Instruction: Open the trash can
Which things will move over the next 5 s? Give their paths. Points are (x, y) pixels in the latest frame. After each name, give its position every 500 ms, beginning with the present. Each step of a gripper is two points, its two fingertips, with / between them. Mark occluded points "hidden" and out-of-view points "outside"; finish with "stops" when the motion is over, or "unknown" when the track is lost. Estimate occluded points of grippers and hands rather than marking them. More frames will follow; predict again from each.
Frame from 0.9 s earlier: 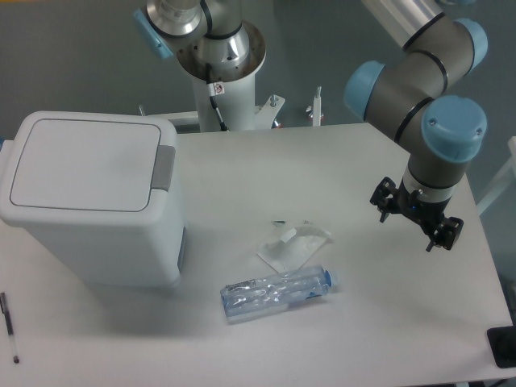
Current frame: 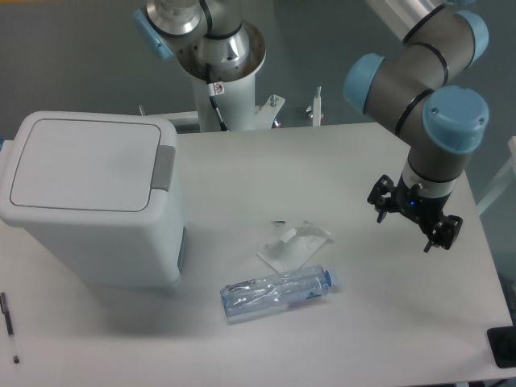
white trash can lid: (85, 164) (85, 164) (85, 164) (85, 164) (85, 164) (85, 164) (85, 164) (85, 164) (85, 164) (50, 143) (19, 127)
gripper: (426, 246)/(383, 219) (413, 246)/(367, 225) (383, 247)/(335, 230) (331, 226)/(281, 210) (288, 215)/(235, 196) (243, 197)/(190, 176) (230, 189)/(177, 170) (229, 190)/(177, 171) (227, 189)/(175, 171) (220, 189)/(168, 171) (220, 191)/(168, 173)

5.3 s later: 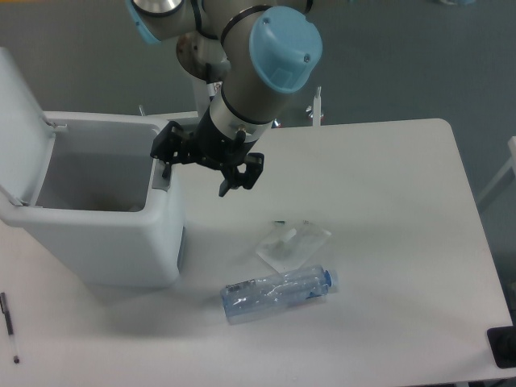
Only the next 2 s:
gripper: (220, 190)/(168, 173) (247, 188)/(192, 171) (304, 225)/(249, 212) (384, 256)/(334, 238) (421, 251)/(375, 228)

